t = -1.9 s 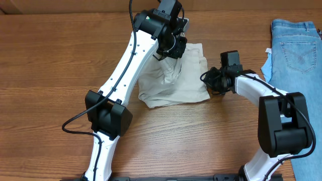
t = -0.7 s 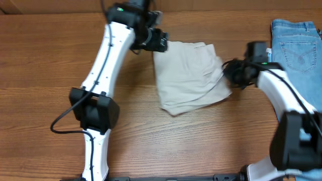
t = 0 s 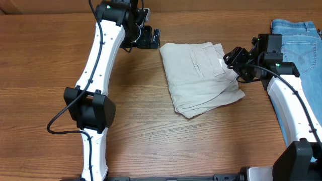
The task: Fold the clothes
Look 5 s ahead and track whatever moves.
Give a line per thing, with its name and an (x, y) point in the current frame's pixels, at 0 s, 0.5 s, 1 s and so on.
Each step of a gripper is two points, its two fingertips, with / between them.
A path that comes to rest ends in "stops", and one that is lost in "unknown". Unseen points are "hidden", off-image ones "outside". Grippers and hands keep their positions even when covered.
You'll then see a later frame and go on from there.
beige shorts: (199, 78) (199, 78) (204, 81) (210, 85) (213, 86) (215, 87) (215, 87) (215, 87) (217, 87) (219, 85) (220, 85)
robot's right gripper: (225, 58)/(235, 67) (219, 76)/(228, 85) (229, 86)/(229, 86) (239, 93)/(246, 98) (244, 79)/(255, 87) (231, 57)/(241, 64) (228, 64)/(239, 68) (230, 66)/(237, 68) (236, 66)/(236, 66) (245, 66)/(254, 69) (243, 67)/(246, 68)

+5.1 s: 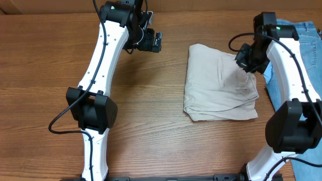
beige shorts: (220, 85) (219, 87) (219, 91) (219, 92) (219, 92) (219, 92) (219, 92) (207, 80) (157, 58) (95, 54) (63, 59)
robot's left gripper: (137, 47)/(160, 48) (137, 47)/(160, 48) (138, 47)/(161, 48) (160, 60)/(179, 63) (179, 72)/(195, 76) (184, 80)/(201, 82) (192, 83)/(196, 84) (188, 78)/(188, 78) (124, 56)/(124, 56) (76, 69)/(76, 68) (41, 83)/(41, 83)
robot's right gripper: (241, 67)/(243, 69) (226, 103)/(227, 103) (228, 101)/(242, 109) (222, 70)/(238, 84) (232, 62)/(242, 79) (231, 62)/(241, 78) (231, 62)/(241, 78) (231, 64)/(241, 80) stops

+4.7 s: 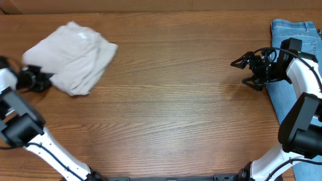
beige shorts: (72, 58) (57, 60) (60, 45) stops
robot's left gripper: (55, 77)/(55, 77) (42, 82)/(42, 82) (60, 66)/(60, 65) (61, 65)/(61, 65) (55, 65)/(55, 63) (53, 67)/(54, 60) (56, 75)/(59, 61) (55, 80)/(59, 61) (38, 26)/(38, 26) (63, 38)/(63, 38) (89, 41)/(89, 41)
robot's right gripper: (231, 65)/(242, 81) (232, 65)/(242, 80) (226, 66)/(238, 82) (225, 68)/(237, 83) (225, 68)/(237, 84) (224, 68)/(237, 83) (225, 67)/(237, 82) (225, 67)/(237, 81) (224, 67)/(237, 81) (220, 69)/(233, 83) (215, 70)/(229, 83)

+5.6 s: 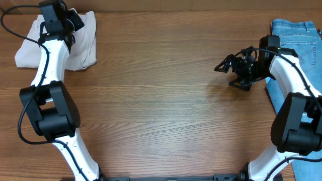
robot's left gripper: (70, 19)/(73, 18) (69, 30)/(72, 28) (78, 36)/(81, 34) (88, 36)/(92, 34) (60, 8)/(65, 6) (67, 30)/(72, 28) (77, 34)/(83, 32) (69, 16)/(87, 12) outside (46, 20)/(72, 15) (102, 30)/(102, 30)
robot's right gripper: (216, 70)/(229, 83) (216, 72)/(230, 85) (215, 72)/(230, 85) (215, 73)/(230, 86) (215, 72)/(230, 86) (216, 74)/(230, 87) (215, 74)/(230, 88) (210, 75)/(226, 88) (214, 67)/(229, 81) (238, 67)/(261, 80) (238, 71)/(261, 84)

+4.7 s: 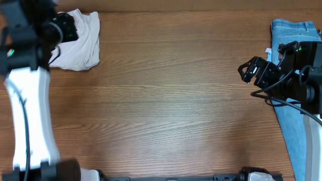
beige shorts: (63, 42) (63, 42) (63, 42) (63, 42) (63, 42) (62, 42) (60, 42) (55, 41) (50, 40) stops
robot's left gripper: (71, 21)/(74, 21) (108, 37)/(108, 37) (106, 49)/(106, 49) (104, 47)/(104, 47) (98, 48)/(98, 48) (95, 47)/(96, 47) (90, 45)/(90, 45) (78, 46)/(78, 46) (77, 41)/(78, 41) (79, 44)/(90, 41) (62, 17)/(86, 12)
robot's right gripper: (239, 69)/(262, 82) (237, 70)/(260, 83) (235, 68)/(256, 81) (233, 68)/(255, 82) (233, 70)/(254, 83) (232, 70)/(253, 84) (232, 71)/(253, 85) stops

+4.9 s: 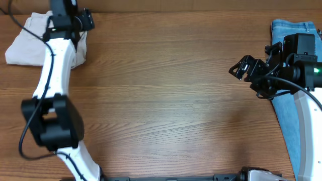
robot's left gripper: (67, 20)/(87, 15) (59, 18)/(87, 12) (67, 42)/(95, 35) stops
robot's right gripper: (230, 71)/(250, 86) (239, 75)/(260, 89) (261, 132)/(288, 142) (257, 135)/(284, 147) (256, 130)/(282, 142) (262, 115)/(288, 127) (243, 102)/(269, 104) (235, 96)/(260, 96) (232, 99)/(257, 98) (227, 103)/(252, 100) (227, 103)/(252, 100)

